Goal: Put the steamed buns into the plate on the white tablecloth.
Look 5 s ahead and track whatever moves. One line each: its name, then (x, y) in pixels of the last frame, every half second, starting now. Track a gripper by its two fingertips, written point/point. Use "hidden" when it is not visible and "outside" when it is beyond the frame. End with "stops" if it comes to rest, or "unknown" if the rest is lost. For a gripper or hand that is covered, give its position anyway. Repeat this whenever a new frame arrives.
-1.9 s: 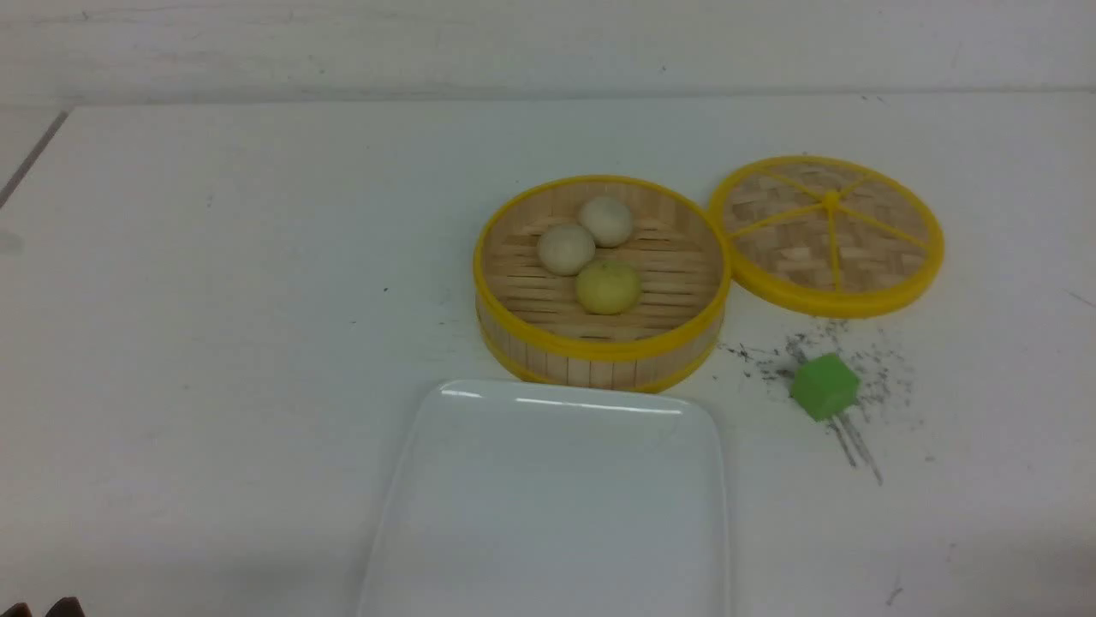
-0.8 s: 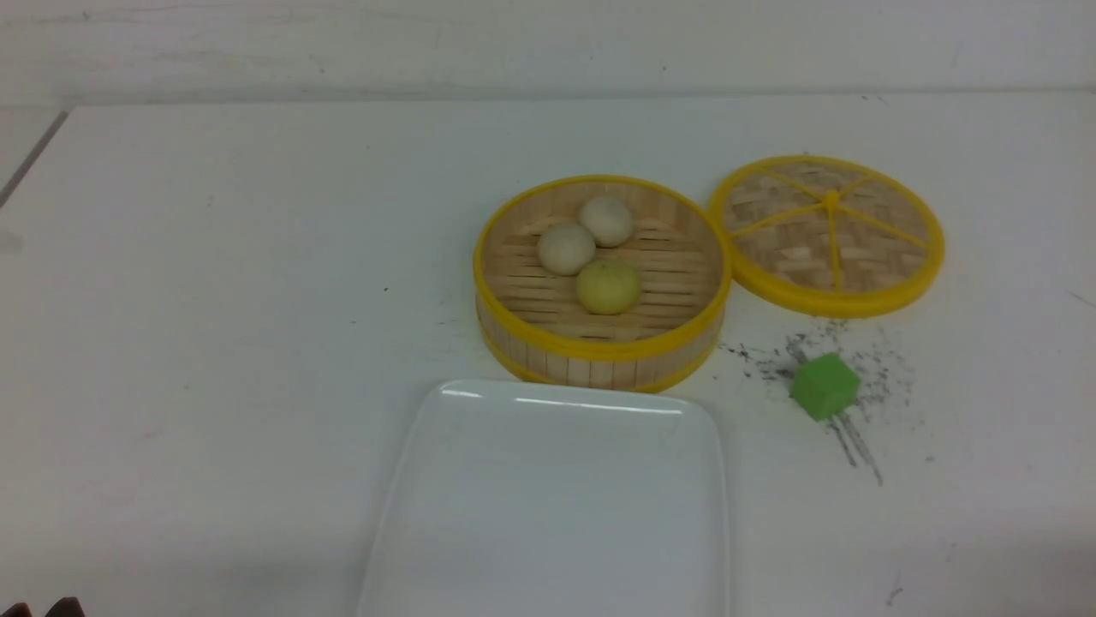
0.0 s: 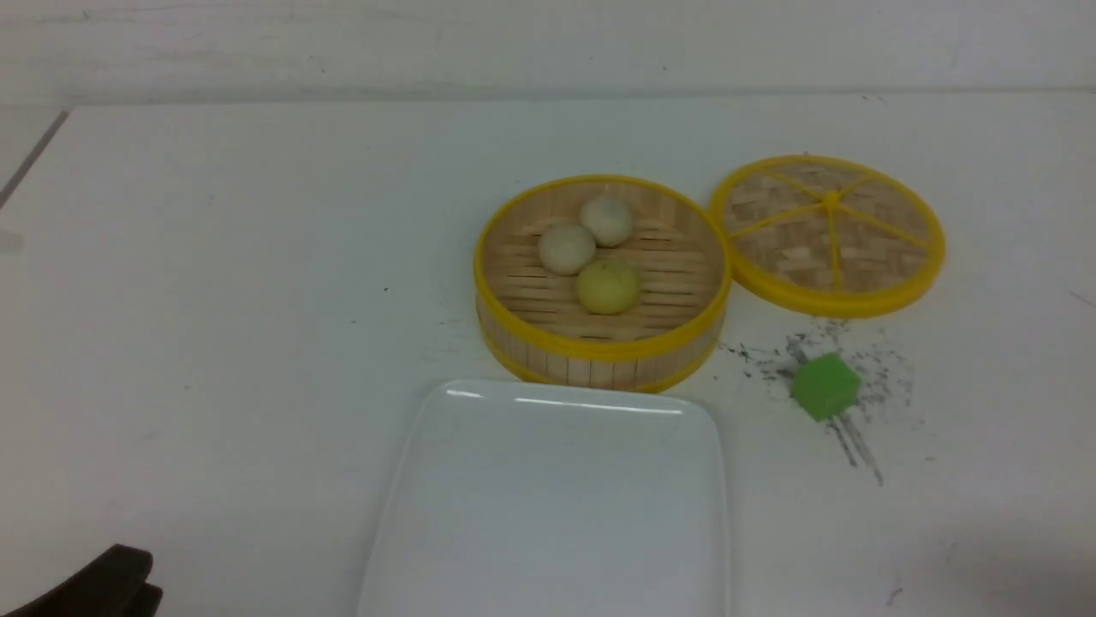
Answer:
white steamed bun: (567, 249) (567, 249) (567, 249) (567, 249) (567, 247) (565, 248) (565, 249) (566, 244) (569, 214) (572, 183) (539, 536)
robot's left gripper: (134, 594)/(125, 563) (6, 433)/(7, 432) (224, 390)/(224, 390) (476, 224)/(500, 224) (560, 217)/(608, 222) (571, 230)/(571, 230) (570, 34)/(571, 34) (539, 218)/(593, 221) (569, 219)/(572, 220) (568, 184)/(573, 184) (532, 523)/(552, 528)
robot's right gripper: outside outside (1024, 463)/(1025, 462) (987, 495)/(988, 495) (987, 493)/(990, 492) (983, 485)/(987, 484) (980, 487)/(985, 485) (974, 485)/(980, 483) stops

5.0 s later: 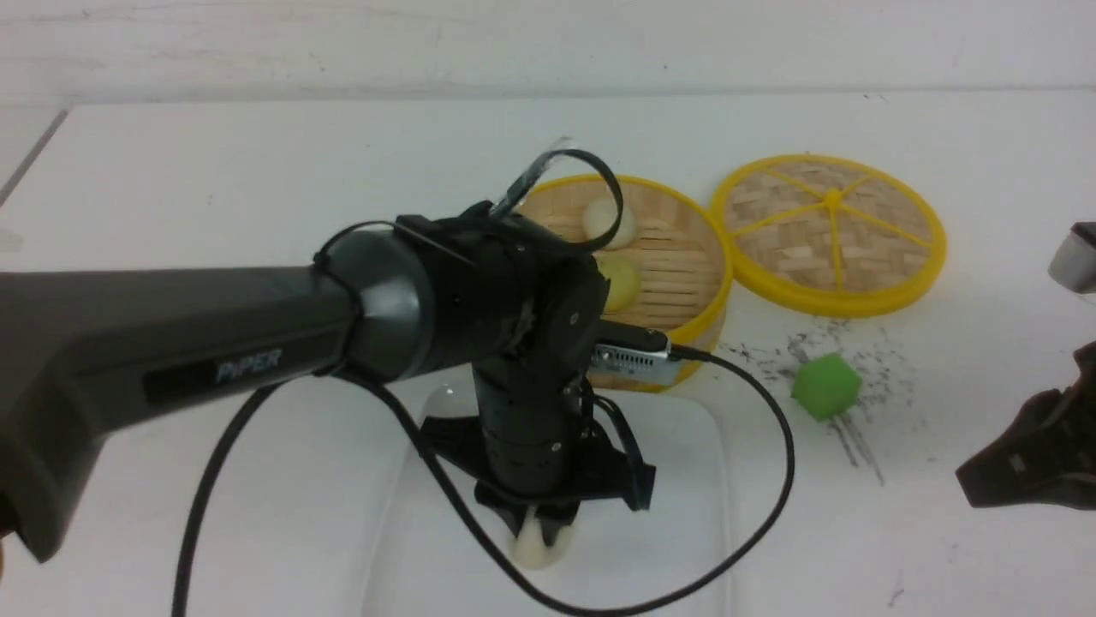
white steamed bun: (539, 536) (524, 466) (522, 462) stops
white steamed bun: (608, 223) (608, 223) (608, 223) (608, 223) (608, 223) (620, 231) (654, 271) (631, 438) (629, 495) stops
yellow steamed bun: (608, 284) (608, 284) (608, 284) (608, 284) (608, 284) (608, 284) (608, 284) hidden (608, 284) (641, 242) (654, 302)
robot's left gripper: (532, 523)/(552, 528) (484, 377)/(551, 396) (384, 247)/(386, 247) (163, 212)/(165, 211) (159, 209)/(163, 209) (158, 209)/(164, 209) (147, 221)/(154, 220) (157, 238)/(166, 237) (156, 238)/(167, 237) (158, 242)/(169, 241) (181, 242)/(193, 240)
robot's right gripper: (965, 485)/(977, 482) (960, 499)/(972, 496) (938, 482)/(950, 480) (755, 325)/(760, 325) (594, 227)/(655, 215) (602, 234)/(618, 231) (659, 115)/(664, 114) (606, 495)/(647, 470) (582, 261)/(649, 244) (612, 253)/(615, 251) (678, 425)/(683, 421)

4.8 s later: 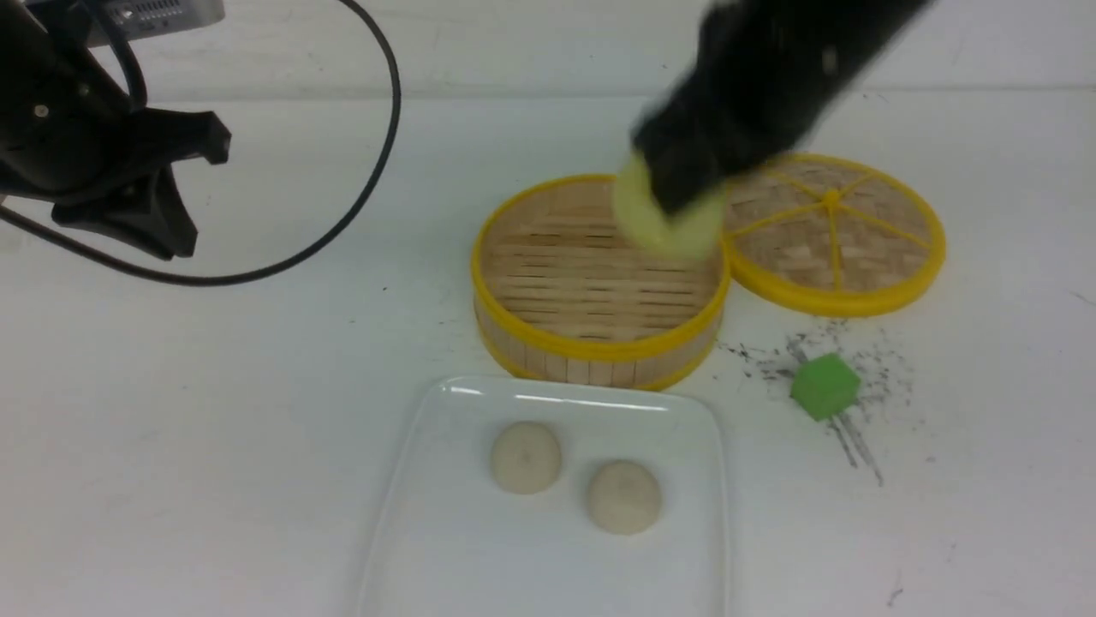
yellow steamed bun: (668, 207) (626, 491) (610, 590) stops
robot's left gripper: (177, 242)/(189, 241) (181, 242)/(195, 240) (198, 239)/(214, 236) (190, 241)/(209, 237) (181, 242)/(203, 238) (167, 244)/(190, 240) (163, 245)/(188, 241) (150, 224)/(155, 224) outside outside outside
robot's right gripper: (660, 183)/(663, 181) (596, 585)/(635, 544) (641, 467)/(685, 417) outside (1063, 468)/(1064, 468) (1024, 497)/(1025, 495) (1063, 504)/(1064, 501) outside outside stops

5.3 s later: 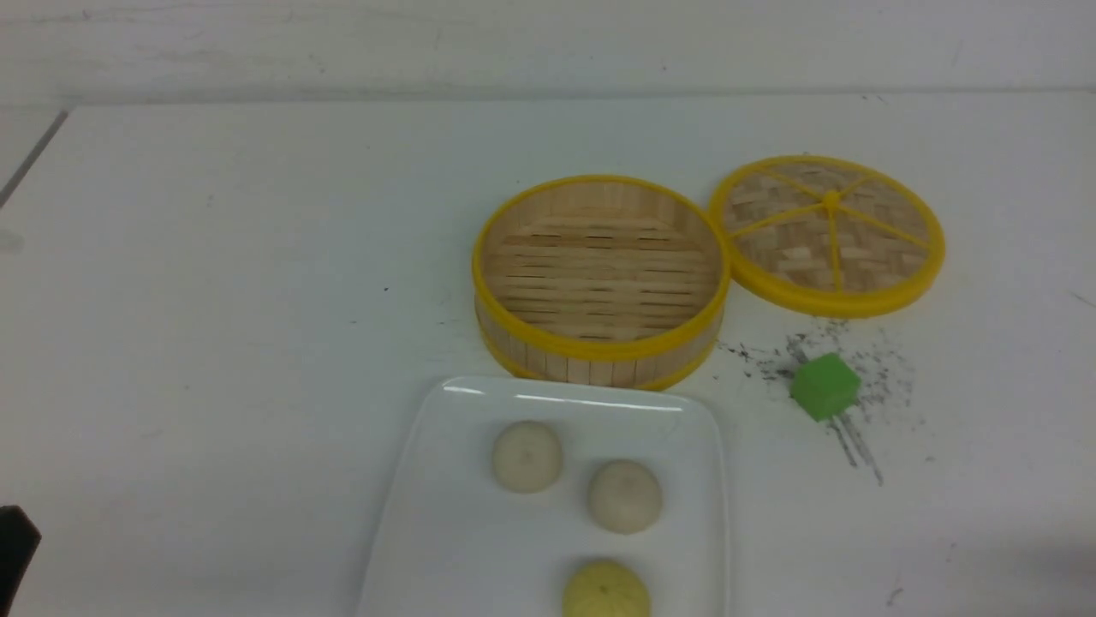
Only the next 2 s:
robot's left gripper: (2, 530)/(6, 529) (16, 615)/(23, 614) outside stops

